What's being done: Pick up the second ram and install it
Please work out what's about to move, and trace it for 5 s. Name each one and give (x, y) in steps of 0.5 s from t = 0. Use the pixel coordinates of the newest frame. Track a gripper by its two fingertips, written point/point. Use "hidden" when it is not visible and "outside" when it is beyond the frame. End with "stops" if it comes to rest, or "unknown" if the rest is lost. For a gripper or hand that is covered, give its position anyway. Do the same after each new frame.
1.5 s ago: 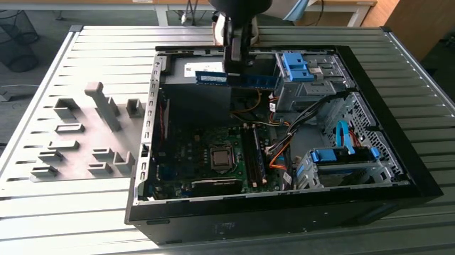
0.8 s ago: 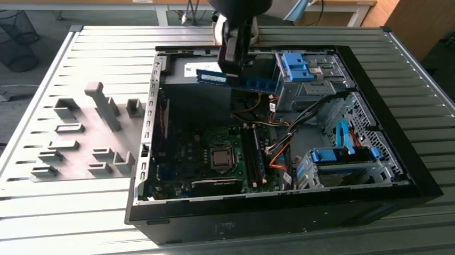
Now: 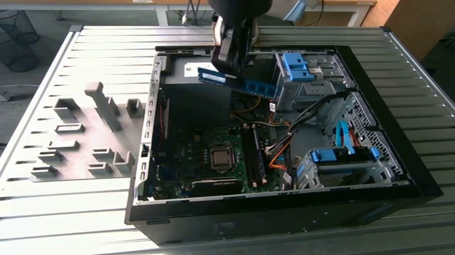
blue RAM stick: (237, 83) (237, 84) (237, 86) (237, 87) (237, 88) (237, 89) (237, 90) stops

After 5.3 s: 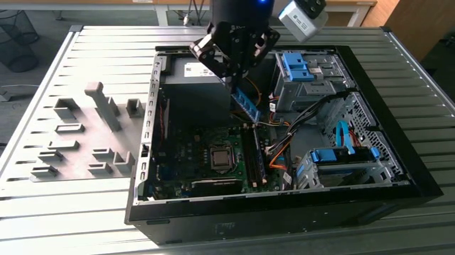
blue RAM stick: (237, 94) (236, 95) (235, 96) (235, 96) (239, 96) (240, 97) (239, 97) (242, 97) (245, 96) (247, 96) (248, 99)
gripper: (233, 97)/(231, 98) (232, 98)/(230, 98) (232, 98)/(230, 99) (232, 98)/(230, 99) (236, 98)/(233, 99) (239, 98)/(237, 98) (239, 98)/(237, 99) (241, 99)/(239, 99) (247, 98)/(245, 98) (248, 99)/(246, 99) (249, 102)/(247, 102)

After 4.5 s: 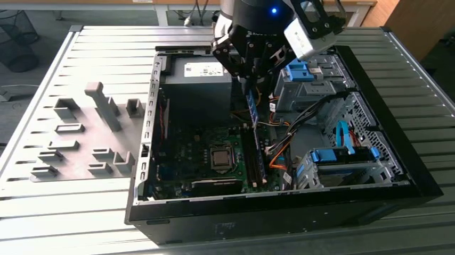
blue RAM stick: (247, 96) (248, 99) (249, 102) (249, 106) (250, 108) (250, 109) (250, 109) (250, 110) (250, 113) (252, 116) (253, 119)
gripper: (248, 99)/(246, 99) (249, 102)/(247, 102) (251, 104)/(249, 104) (251, 108)/(249, 108) (251, 111)/(249, 111) (251, 111)/(249, 111) (251, 111)/(249, 111) (251, 111)/(249, 111) (251, 115)/(249, 115) (254, 117)/(252, 117) (254, 121)/(252, 121)

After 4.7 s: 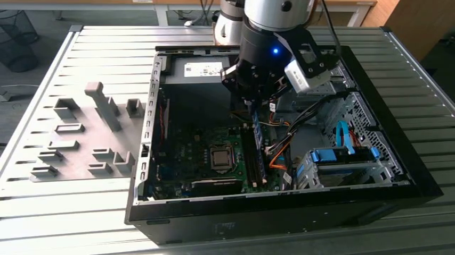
blue RAM stick: (253, 117) (253, 120) (253, 124) (253, 128) (252, 131) (252, 132) (252, 132) (253, 133) (253, 135) stops
gripper: (255, 119)/(253, 119) (254, 123)/(252, 123) (254, 127)/(252, 127) (254, 130)/(252, 130) (253, 133)/(251, 133) (253, 133)/(252, 133) (253, 133)/(251, 133) (253, 133)/(252, 133) (253, 135)/(251, 136) stops

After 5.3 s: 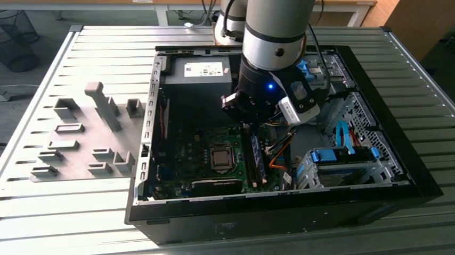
blue RAM stick: (253, 139) (253, 140) (253, 142) (253, 143) (253, 144) (253, 146) (253, 147) stops
gripper: (253, 138)/(251, 138) (253, 140)/(251, 141) (252, 143)/(250, 143) (252, 143)/(250, 143) (252, 143)/(250, 143) (252, 144)/(250, 144) (252, 146)/(250, 146) (251, 148)/(250, 149) stops

